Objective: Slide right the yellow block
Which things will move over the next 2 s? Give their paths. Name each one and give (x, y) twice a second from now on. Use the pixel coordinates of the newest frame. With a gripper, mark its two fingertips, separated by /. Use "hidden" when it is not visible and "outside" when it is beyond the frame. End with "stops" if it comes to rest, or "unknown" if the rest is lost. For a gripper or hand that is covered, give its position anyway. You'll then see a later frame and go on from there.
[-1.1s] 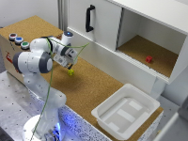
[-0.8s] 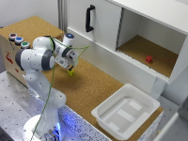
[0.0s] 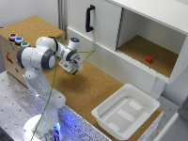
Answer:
yellow block: (73, 73) (76, 75) (81, 78) (84, 80) (86, 82)
gripper: (72, 69)/(72, 69) (75, 70)/(75, 70) (80, 73)/(80, 73) (86, 76)/(86, 76) (88, 76)/(88, 76)

